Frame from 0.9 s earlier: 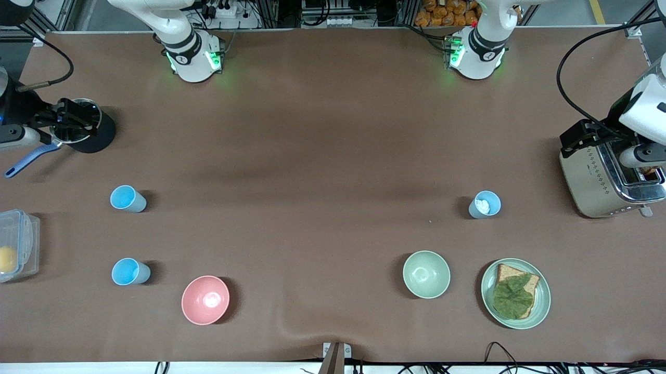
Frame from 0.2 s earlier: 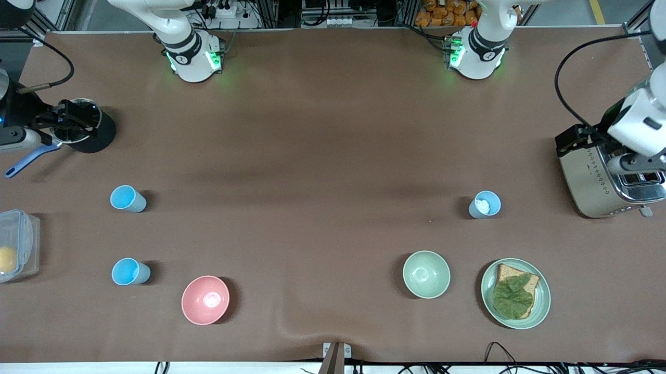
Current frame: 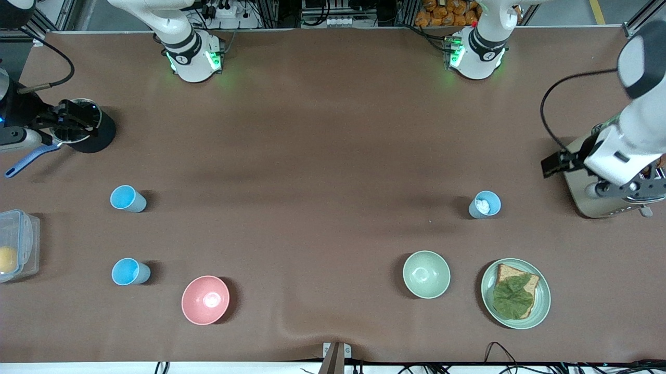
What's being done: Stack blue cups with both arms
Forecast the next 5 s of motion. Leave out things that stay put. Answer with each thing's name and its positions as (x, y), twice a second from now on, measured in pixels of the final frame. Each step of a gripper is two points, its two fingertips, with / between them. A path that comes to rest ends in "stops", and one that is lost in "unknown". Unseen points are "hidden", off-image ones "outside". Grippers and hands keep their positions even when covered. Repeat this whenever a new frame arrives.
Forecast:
blue cup with white contents: (485, 205) (485, 205) (485, 205) (485, 205) (473, 207) (425, 202) (370, 188) (348, 180) (326, 171) (319, 168) (319, 168)
robot's left gripper: (546, 176)/(586, 173) (511, 201)/(543, 200) (491, 209)/(519, 208) (490, 210)/(504, 210) (485, 211)/(486, 211) (434, 205)/(435, 205) (366, 187)/(367, 187) (330, 170)/(331, 169) (325, 170)/(329, 169) (321, 176)/(346, 168) (407, 190)/(440, 178)
robot's right gripper: (54, 141)/(96, 134) (55, 139)/(96, 133) (55, 139)/(97, 132) (55, 139)/(97, 132) (55, 139)/(97, 132) (56, 139)/(97, 132) (61, 137)/(102, 129) (84, 164)/(118, 159) (115, 207)/(143, 201) (127, 201)/(152, 195) (125, 205)/(149, 199)

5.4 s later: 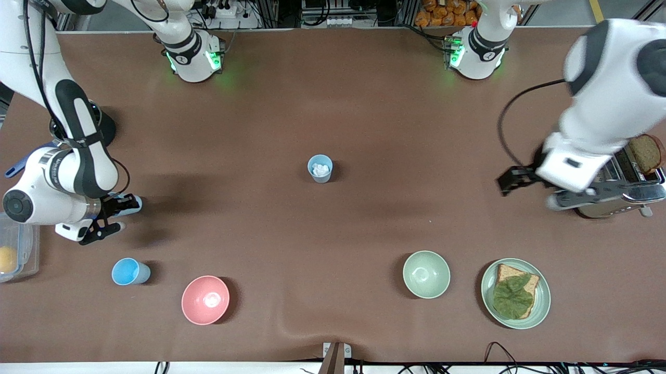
empty blue cup: (126, 204) (170, 195) (214, 186) (264, 177) (303, 172) (313, 170) (319, 166) (323, 163) (325, 162) stops
robot's left gripper: (503, 193)/(541, 184) (574, 182)/(618, 178) (584, 165)/(630, 161) (578, 160)/(622, 157) (579, 152)/(623, 148) (576, 151)/(619, 147) (577, 151)/(620, 146) (577, 150)/(621, 146) (577, 150)/(621, 146) (577, 150)/(621, 146) (571, 151)/(615, 147)
robot's right gripper: (126, 208)/(136, 204) (143, 198)/(145, 197) (226, 176)/(227, 175) (288, 174)/(290, 174) (315, 174)/(317, 174) (324, 169)/(326, 169) (326, 166)/(327, 166) (329, 162)/(331, 162) (329, 161)/(334, 162) (316, 170)/(341, 179) (216, 175)/(250, 177)

